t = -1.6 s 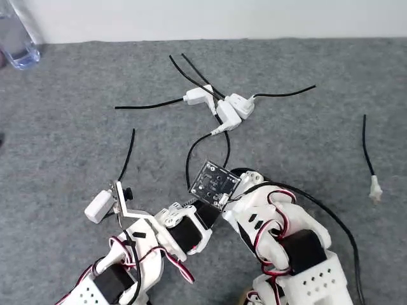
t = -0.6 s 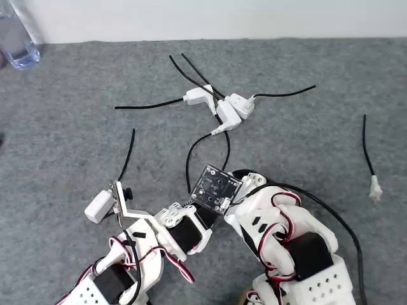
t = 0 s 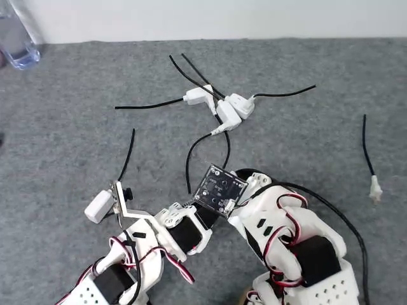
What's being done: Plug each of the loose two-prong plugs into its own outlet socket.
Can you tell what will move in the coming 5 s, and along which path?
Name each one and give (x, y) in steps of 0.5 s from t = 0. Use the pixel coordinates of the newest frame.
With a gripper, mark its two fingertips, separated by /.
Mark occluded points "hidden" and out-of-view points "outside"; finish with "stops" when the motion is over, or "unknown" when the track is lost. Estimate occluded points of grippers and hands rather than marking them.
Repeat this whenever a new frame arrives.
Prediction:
left gripper: (221, 188)/(225, 196) (221, 188)/(225, 196) (221, 188)/(225, 196) (221, 188)/(225, 196) (220, 184)/(225, 190) (218, 177)/(224, 182) stops
right gripper: (230, 173)/(223, 190) (229, 175)/(222, 192) (227, 177)/(221, 193) (230, 178)/(223, 194) (232, 180)/(225, 197) (232, 184)/(225, 200) (230, 181)/(223, 197) (227, 178)/(220, 193) (229, 181)/(223, 197) (232, 185)/(225, 201) (233, 186)/(226, 202)

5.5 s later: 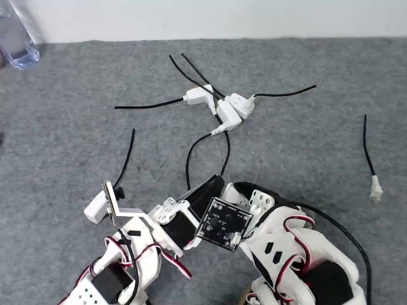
left gripper: (215, 175)/(221, 179) (213, 174)/(220, 177) (212, 173)/(219, 177) (210, 172)/(217, 175) (200, 165)/(207, 168) (190, 158)/(197, 160) (139, 164)/(146, 165) (100, 189)/(106, 190) (73, 214)/(78, 214) (79, 213)/(85, 213) (79, 213)/(85, 213)
right gripper: (234, 185)/(226, 201) (235, 182)/(226, 200) (234, 182)/(226, 200) (234, 183)/(225, 200) (232, 184)/(224, 201) (230, 184)/(223, 201) (237, 176)/(229, 192) (232, 176)/(228, 192) (224, 180)/(222, 197) (211, 196)/(211, 211) (209, 196)/(209, 211)

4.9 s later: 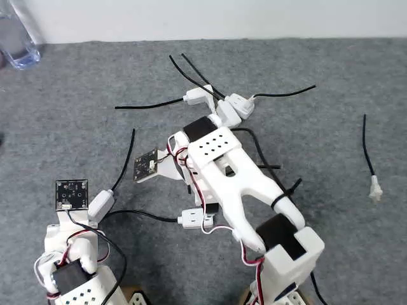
white outlet socket with black cord: (194, 218) (194, 218) (194, 218) (194, 219) (194, 219) (193, 220) (192, 221) (191, 222) (191, 222) (192, 224) (193, 227)
left gripper: (79, 213)/(85, 213) (79, 213)/(85, 213) (79, 213)/(85, 213) (79, 213)/(85, 213) (79, 213)/(85, 213) (79, 213)/(85, 213) (79, 213)/(85, 213) (79, 213)/(85, 213) (79, 213)/(85, 213) (79, 213)/(85, 213) (71, 219)/(76, 219)
right gripper: (209, 196)/(209, 212) (207, 196)/(207, 211) (207, 199)/(207, 214) (207, 200)/(207, 216) (207, 202)/(207, 217) (205, 204)/(205, 218) (203, 206)/(203, 221) (202, 209)/(202, 224) (202, 211)/(202, 226) (203, 213)/(203, 230) (202, 218)/(203, 238)

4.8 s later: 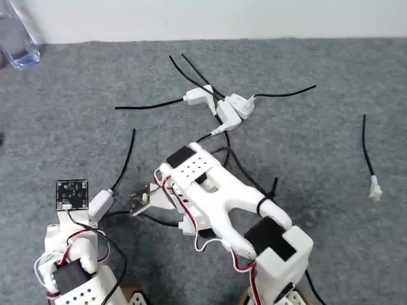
white outlet socket with black cord: (194, 226) (193, 229) (191, 231) (191, 234) (191, 237) (194, 197) hidden hidden hidden hidden hidden
left gripper: (79, 213)/(85, 213) (59, 228)/(64, 227) (38, 244)/(42, 241) (25, 255)/(30, 251) stops
right gripper: (204, 217)/(205, 236) (200, 219)/(201, 239) (196, 222)/(196, 242) (194, 224)/(194, 245) (194, 228)/(194, 248) (200, 189)/(198, 208) (219, 148)/(209, 163) (235, 124)/(223, 137) (250, 100)/(237, 111) stops

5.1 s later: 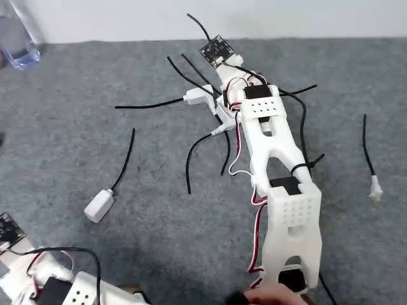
white outlet socket with black cord: (100, 203) (100, 203) (100, 203) (100, 203) (100, 203) (100, 203) (100, 203) (100, 203) (94, 199) (90, 197) (89, 196)
left gripper: (25, 257)/(30, 254) (28, 251)/(33, 248) (25, 240)/(32, 236) (38, 204)/(56, 205) (69, 185)/(90, 194) (75, 191)/(98, 205) (77, 194)/(102, 208) (79, 197)/(106, 211) (75, 191)/(99, 204) (74, 188)/(98, 200) (79, 189)/(105, 200)
right gripper: (249, 100)/(236, 110) (252, 96)/(235, 112) (250, 108)/(230, 126) (252, 152)/(228, 177) (253, 175)/(224, 219) (242, 178)/(217, 218) (238, 176)/(215, 217) stops

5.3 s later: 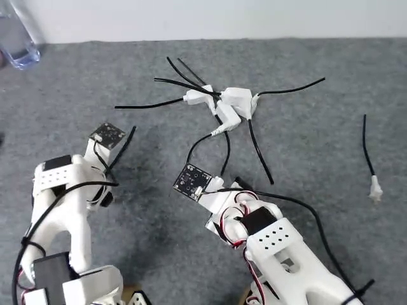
white outlet socket with black cord: (88, 196) (88, 194) (86, 194) (83, 193) (84, 194) (85, 195) (85, 195) (84, 194) (106, 192) (144, 189) (182, 186)
left gripper: (83, 189)/(109, 201) (79, 186)/(100, 196) (78, 187)/(95, 198) (75, 187)/(92, 198) (76, 190)/(93, 203) (77, 193)/(94, 207) (78, 194)/(94, 208) (76, 192)/(92, 205) (98, 188)/(111, 203) (136, 184)/(145, 202) (174, 180)/(178, 201)
right gripper: (237, 177)/(214, 218) (235, 176)/(214, 219) (235, 176)/(214, 219) (235, 176)/(214, 219) (235, 177)/(214, 220) (235, 177)/(214, 220) (235, 177)/(214, 220) (235, 177)/(214, 220) (267, 180)/(240, 215) (320, 184)/(283, 206) (374, 188)/(326, 197)

